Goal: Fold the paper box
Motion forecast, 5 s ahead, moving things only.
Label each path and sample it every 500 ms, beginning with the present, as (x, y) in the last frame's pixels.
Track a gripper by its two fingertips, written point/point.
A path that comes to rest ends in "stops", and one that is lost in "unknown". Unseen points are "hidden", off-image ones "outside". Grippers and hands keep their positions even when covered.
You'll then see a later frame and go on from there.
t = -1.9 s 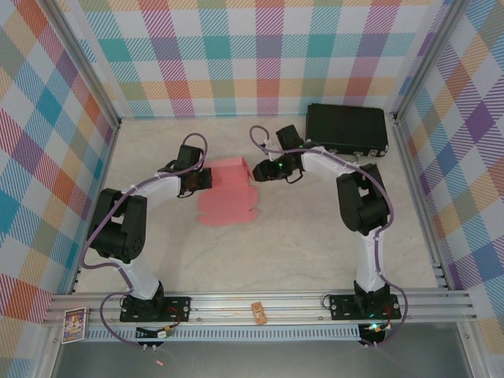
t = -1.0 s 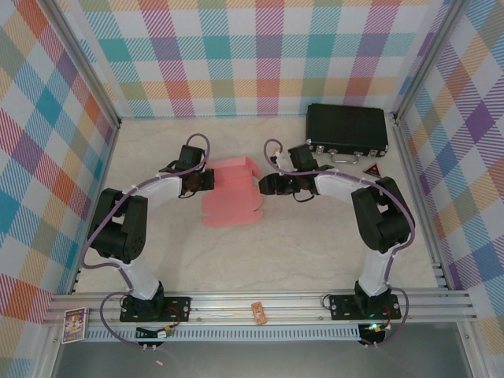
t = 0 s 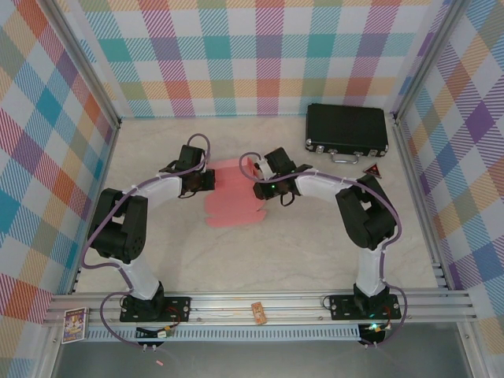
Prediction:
robot's right gripper: (257, 192)/(263, 190) (259, 190)/(267, 185) (259, 187)/(268, 177) (256, 189)/(266, 176) (258, 196)/(267, 181) (277, 179)/(288, 171) (272, 181)/(280, 179) (253, 182)/(261, 178) (250, 182)/(258, 177) (249, 177)/(257, 172) (252, 170)/(257, 168)

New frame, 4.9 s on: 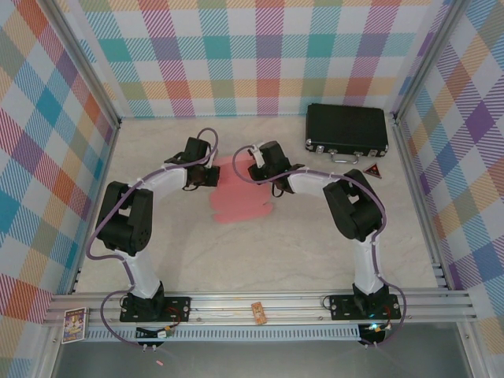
robot's left gripper: (214, 178)/(214, 178) (216, 179)/(217, 179) (218, 180)/(219, 179) (219, 179)/(221, 179) (220, 179)/(222, 179) (219, 178)/(222, 178) (217, 184)/(222, 184) (216, 180)/(222, 180) (214, 175)/(220, 174) (217, 169)/(223, 169) (217, 168)/(221, 167)

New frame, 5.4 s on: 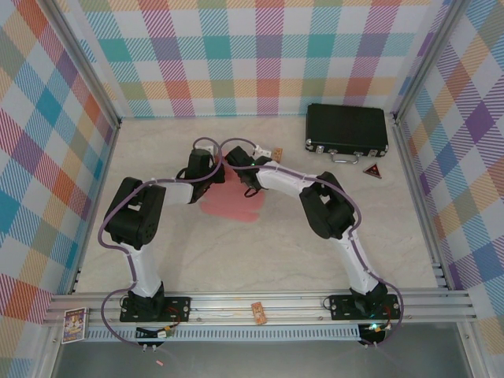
pink paper box: (235, 187) (236, 187) (237, 189) (238, 187) (244, 193) (248, 197) (247, 197) (243, 195) stops
robot's left gripper: (218, 167)/(221, 167) (219, 169)/(223, 168) (220, 172)/(223, 172) (222, 173)/(224, 173) (231, 175)/(231, 176) (239, 178)/(239, 178) (240, 177)/(241, 177) (239, 173)/(239, 174) (237, 171)/(238, 171) stops
robot's right gripper: (259, 175)/(262, 175) (261, 181)/(270, 183) (256, 190)/(272, 192) (260, 196)/(277, 195) (286, 173)/(302, 173) (264, 160)/(277, 160) (254, 168)/(264, 169) (250, 170)/(259, 172) (246, 169)/(255, 172) (248, 170)/(257, 173) (251, 174)/(260, 176)

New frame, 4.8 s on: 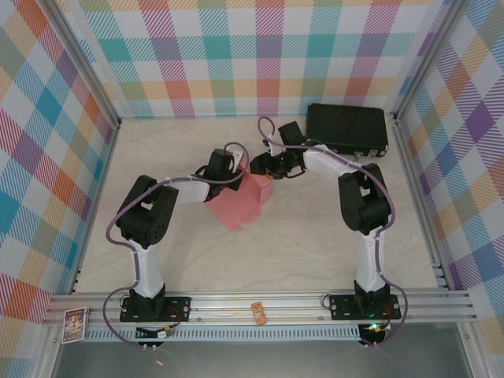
pink paper box: (240, 192) (241, 191) (243, 191) (245, 190) (247, 189) (247, 189) (247, 189) stops
robot's left gripper: (234, 171)/(239, 173) (231, 174)/(238, 177) (215, 172)/(232, 177) (195, 207)/(212, 200) (202, 214)/(213, 206) (203, 211)/(212, 204) (207, 175)/(216, 170) (208, 181)/(218, 177) (210, 184)/(218, 181) (209, 185)/(218, 183) (214, 184)/(217, 183)
robot's right gripper: (250, 173)/(260, 176) (251, 174)/(261, 176) (254, 172)/(265, 175) (259, 171)/(270, 174) stops

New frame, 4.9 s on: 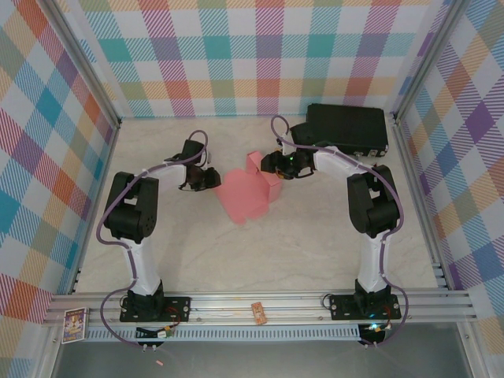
pink paper box: (250, 187) (254, 185) (258, 183) (260, 183) (269, 187) (268, 187) (266, 187) (264, 186) (262, 185) stops
robot's left gripper: (213, 185)/(218, 183) (217, 176)/(217, 176) (224, 167)/(224, 167) (229, 157)/(229, 157) (241, 152)/(243, 157) (253, 133)/(263, 150) (209, 111)/(236, 119) (205, 188)/(220, 184) (234, 178)/(245, 175) (239, 167)/(252, 164) (186, 160)/(210, 154)
robot's right gripper: (262, 170)/(272, 174) (263, 171)/(274, 175) (270, 170)/(283, 175) (277, 174)/(292, 179) (280, 186)/(293, 192) (278, 190)/(289, 197) (280, 185)/(292, 192) (303, 184)/(314, 188) (287, 204)/(296, 206) (274, 216)/(284, 218) (297, 185)/(310, 188)

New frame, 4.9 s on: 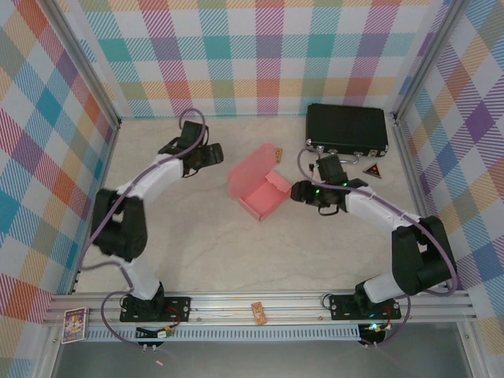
robot's left gripper: (194, 160)/(217, 155) (198, 203)/(221, 198) (224, 207)/(242, 200) (234, 208)/(249, 202) (237, 207)/(249, 203) (239, 206)/(250, 202) (243, 202)/(251, 199) stops
robot's right gripper: (294, 194)/(306, 197) (285, 169)/(295, 168) (280, 176)/(290, 175) (276, 187)/(285, 187) (278, 186)/(286, 185) (280, 189)/(286, 188) (283, 188)/(286, 187) (284, 188)/(287, 188) (286, 189)/(288, 188) (285, 190)/(292, 187) (281, 188)/(292, 185)

